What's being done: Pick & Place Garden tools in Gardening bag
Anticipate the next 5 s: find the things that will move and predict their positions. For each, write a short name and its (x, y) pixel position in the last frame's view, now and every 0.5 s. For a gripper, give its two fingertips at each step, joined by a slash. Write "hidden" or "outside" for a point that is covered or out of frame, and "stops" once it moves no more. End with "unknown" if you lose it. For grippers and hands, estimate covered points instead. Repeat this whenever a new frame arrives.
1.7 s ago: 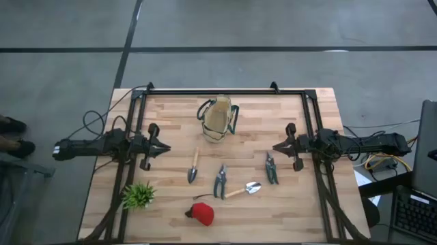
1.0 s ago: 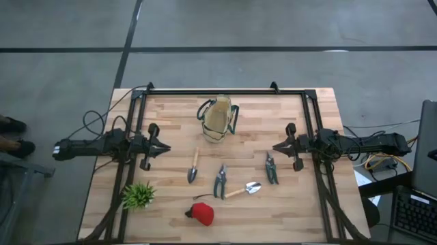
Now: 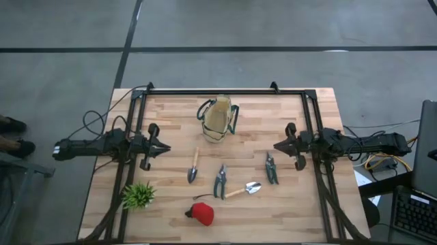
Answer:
robot's right gripper: (274, 148)/(274, 147) (276, 148)/(275, 147) (272, 169)/(269, 165) (244, 189)/(240, 178) (224, 206)/(220, 192) (212, 216)/(207, 202) (207, 219)/(204, 206) (209, 217)/(206, 207) (208, 213)/(208, 210) (208, 212)/(208, 211) (208, 207)/(208, 207)

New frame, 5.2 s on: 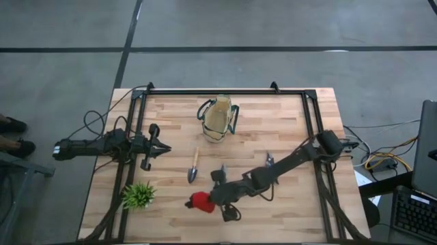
red spray bottle: (201, 201) (203, 192) (206, 178) (210, 148) (213, 118) (214, 112) (218, 105) (221, 106) (221, 108) (221, 109) (218, 119)
robot's right gripper: (209, 202)/(209, 201) (212, 194)/(212, 194) (214, 175)/(214, 174) (218, 139)/(218, 138) (221, 115)/(221, 115) (221, 115)/(221, 115) (224, 107)/(224, 107) (228, 108)/(228, 108) (226, 111)/(227, 111) (225, 114)/(226, 113) (221, 117)/(226, 111)

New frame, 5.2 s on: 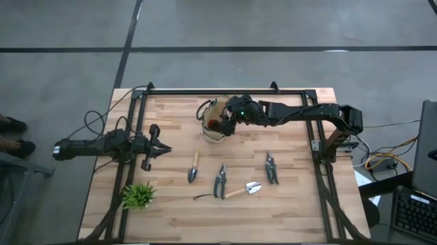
robot's right gripper: (221, 118)/(226, 111) (218, 139)/(220, 129) (217, 183)/(216, 171) (214, 198)/(211, 187) (209, 202)/(207, 192) (207, 203)/(205, 194) (208, 200)/(207, 197) (209, 199)/(208, 197) (209, 199)/(209, 199) (203, 197)/(203, 197) (204, 179)/(204, 179)

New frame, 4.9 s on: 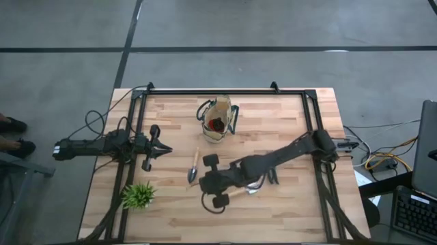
green pruning shears with strap: hidden hidden (211, 136) (209, 126) (209, 123) (210, 126) (212, 131) (213, 133) stops
robot's right gripper: (203, 184)/(203, 184) (205, 157)/(205, 157) (204, 129)/(204, 129) (203, 117)/(203, 117) (205, 114)/(205, 114) (205, 118)/(205, 118) (209, 128)/(209, 128) (212, 121)/(212, 121) (213, 125)/(213, 125) (213, 128)/(215, 122) (230, 132)/(228, 125)

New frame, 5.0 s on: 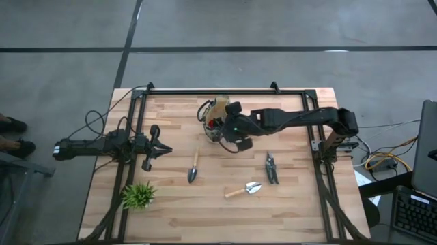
red spray bottle: (216, 125) (216, 125) (216, 125) (216, 125) (219, 125) hidden hidden hidden hidden (221, 135) (221, 135)
green pruning shears with strap: (215, 134) (215, 134) (215, 134) (215, 134) (213, 133) (208, 133) (204, 133) stops
tan gardening bag: (218, 119) (218, 119) (218, 119) (218, 119) (220, 120) (222, 126) (223, 132) stops
robot's right gripper: (230, 132)/(228, 125) (234, 123)/(231, 119) (232, 119)/(230, 116) (232, 122)/(231, 120) (230, 122)/(230, 122) (228, 134)/(228, 134) (221, 140)/(221, 140) (220, 141)/(220, 141) (222, 130)/(222, 130) (224, 125)/(224, 117) (222, 126)/(221, 119)

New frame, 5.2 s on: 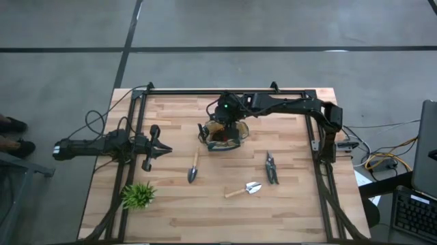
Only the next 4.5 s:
red spray bottle: (221, 135) (222, 133) (223, 130) (225, 126) (226, 124) stops
green pruning shears with strap: (202, 133) (204, 129) (206, 125) (209, 120) (211, 115) stops
tan gardening bag: (224, 134) (226, 131) (227, 128) (229, 123) (229, 119) stops
robot's right gripper: (221, 126)/(221, 119) (222, 121)/(222, 120) (224, 115)/(224, 115) (227, 109)/(227, 109) (228, 106)/(229, 105) (238, 115)/(239, 109) (246, 132)/(244, 127) (249, 132)/(248, 127) (248, 130)/(247, 127) (249, 127)/(248, 122)

